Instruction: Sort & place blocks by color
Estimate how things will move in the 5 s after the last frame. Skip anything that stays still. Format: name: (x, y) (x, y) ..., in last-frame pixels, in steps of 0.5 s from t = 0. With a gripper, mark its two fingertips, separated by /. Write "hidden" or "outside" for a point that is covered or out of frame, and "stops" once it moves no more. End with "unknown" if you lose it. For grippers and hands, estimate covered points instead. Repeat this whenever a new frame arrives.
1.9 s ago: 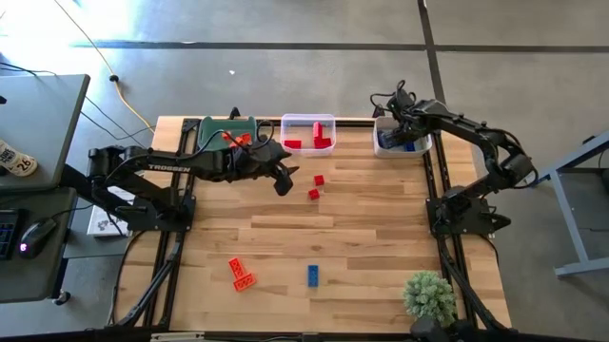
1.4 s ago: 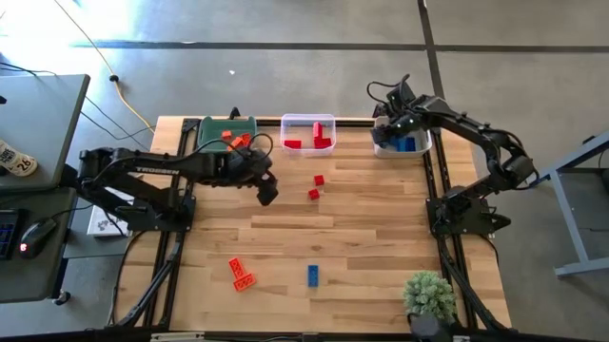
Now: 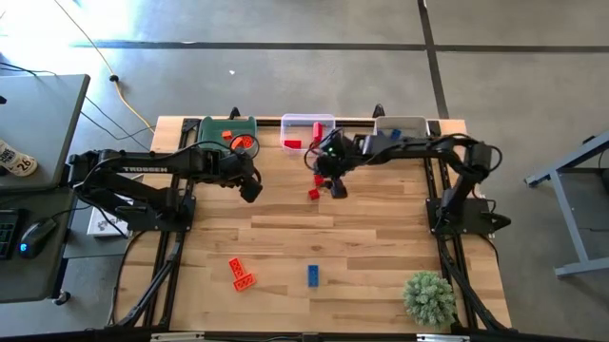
small red block: (313, 194) (313, 194) (310, 190) (302, 179) (307, 128) hidden (307, 145) stops
robot's left gripper: (244, 174)/(253, 182) (244, 172)/(254, 181) (245, 172)/(254, 181) (245, 171)/(254, 181) (247, 170)/(255, 181) (252, 174)/(253, 188) (257, 186)/(251, 199) (256, 200)/(248, 212) (246, 227)/(235, 237) (239, 252)/(227, 260) (241, 262)/(229, 269)
robot's right gripper: (317, 187)/(314, 176) (310, 199)/(307, 188) (314, 201)/(311, 191) (301, 185)/(301, 178) (302, 123)/(305, 117) (312, 126)/(316, 122) (305, 134)/(316, 127) (300, 122)/(310, 114) (292, 125)/(302, 115) (287, 137)/(298, 127) (285, 142)/(296, 132)

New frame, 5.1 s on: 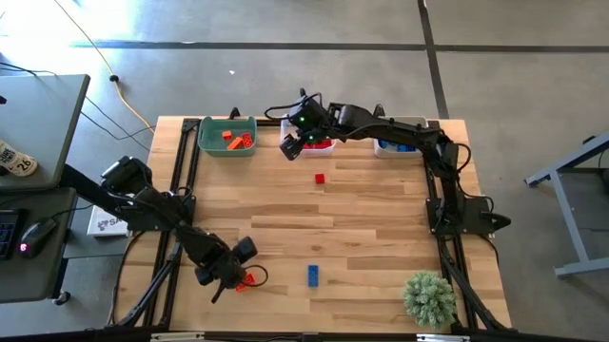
robot's left gripper: (242, 261)/(230, 269) (239, 263)/(234, 268) (241, 251)/(237, 256) (245, 221)/(243, 228) (244, 173)/(244, 180) (234, 137)/(237, 143) (226, 125)/(233, 134) (228, 122)/(236, 133) (232, 125)/(240, 135) (239, 128)/(247, 138) (240, 129)/(247, 139)
robot's right gripper: (285, 143)/(296, 133) (287, 143)/(298, 133) (293, 150)/(304, 140) (304, 164)/(314, 151) (317, 169)/(327, 156) (318, 174)/(327, 161) (312, 166)/(324, 155) (313, 160)/(326, 152) (310, 172)/(324, 166) (311, 177)/(325, 171) (313, 179)/(326, 174)

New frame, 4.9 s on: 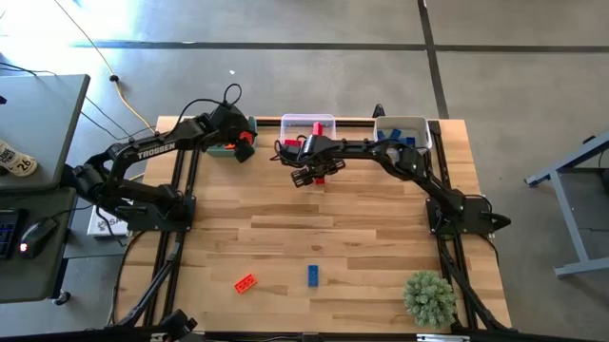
small red block: (320, 179) (319, 176) (315, 167) hidden hidden hidden (299, 131) (299, 131) (299, 131) hidden hidden
robot's left gripper: (240, 128)/(247, 139) (240, 128)/(247, 139) (238, 140)/(247, 149) (251, 163)/(261, 170) (256, 197)/(264, 206) (248, 233)/(256, 242) (235, 255)/(243, 265) (236, 271)/(243, 281) (249, 278)/(254, 287) (251, 271)/(259, 281) (248, 270)/(256, 280)
robot's right gripper: (313, 179)/(326, 174) (316, 180)/(321, 177) (310, 163)/(314, 159) (305, 132)/(309, 127) (306, 129)/(308, 123) (304, 132)/(309, 122) (308, 137)/(314, 127) (298, 140)/(306, 130) (290, 147)/(299, 137) (294, 161)/(302, 149) (295, 162)/(304, 151)

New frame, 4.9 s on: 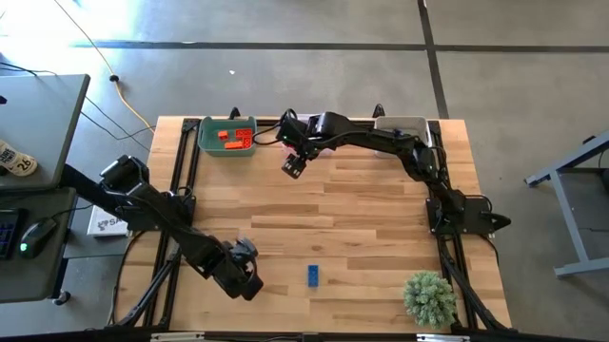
long orange block: hidden (245, 283) (247, 276) (249, 268) hidden hidden hidden hidden (237, 124) hidden hidden
robot's left gripper: (248, 270)/(257, 281) (244, 276)/(252, 287) (241, 278)/(249, 289) (246, 275)/(249, 281) (249, 232)/(253, 237) (246, 171)/(251, 175) (228, 135)/(235, 138) (223, 124)/(231, 127) (231, 130)/(241, 136) (244, 149)/(252, 157) (253, 163)/(260, 172)
robot's right gripper: (294, 162)/(303, 150) (295, 163)/(304, 151) (295, 162)/(304, 151) (296, 163)/(304, 151) (301, 152)/(307, 139) (304, 147)/(310, 135) (300, 150)/(305, 137) (302, 167)/(310, 156) (299, 201)/(309, 190) (300, 239)/(315, 231) (304, 257)/(320, 251)

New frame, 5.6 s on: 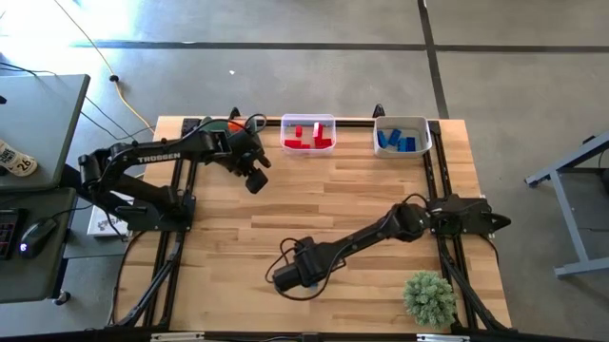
long blue block: (313, 276) hidden hidden hidden hidden hidden hidden (395, 144) stops
robot's left gripper: (256, 171)/(263, 179) (255, 167)/(262, 177) (253, 162)/(259, 173) (254, 162)/(259, 173) (254, 162)/(259, 173) (257, 160)/(264, 170) (273, 150)/(281, 159) (289, 159)/(296, 168) (277, 164)/(283, 175) (258, 184)/(259, 197) (245, 192)/(244, 204)
robot's right gripper: (305, 273)/(320, 267) (306, 277)/(319, 272) (307, 264)/(313, 261) (313, 227)/(319, 223) (314, 181)/(319, 176) (366, 139)/(371, 134) (389, 129)/(395, 127) (390, 128)/(405, 123) (364, 121)/(378, 115) (347, 125)/(361, 118) (339, 141)/(351, 133)

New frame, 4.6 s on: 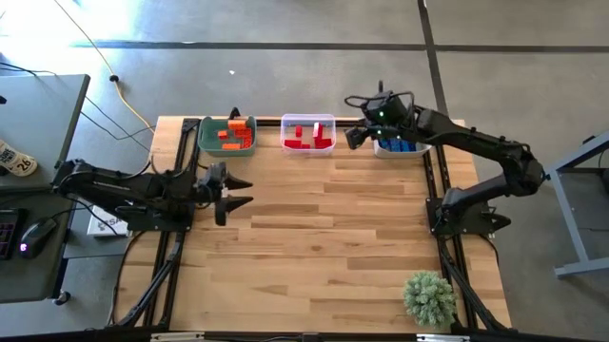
robot's left gripper: (254, 186)/(255, 198) (245, 193)/(244, 205) (245, 198)/(244, 211) stops
robot's right gripper: (345, 129)/(358, 121) (338, 142)/(350, 134) (352, 135)/(360, 121) (387, 157)/(392, 142) (386, 180)/(389, 167) (381, 183)/(384, 169) stops

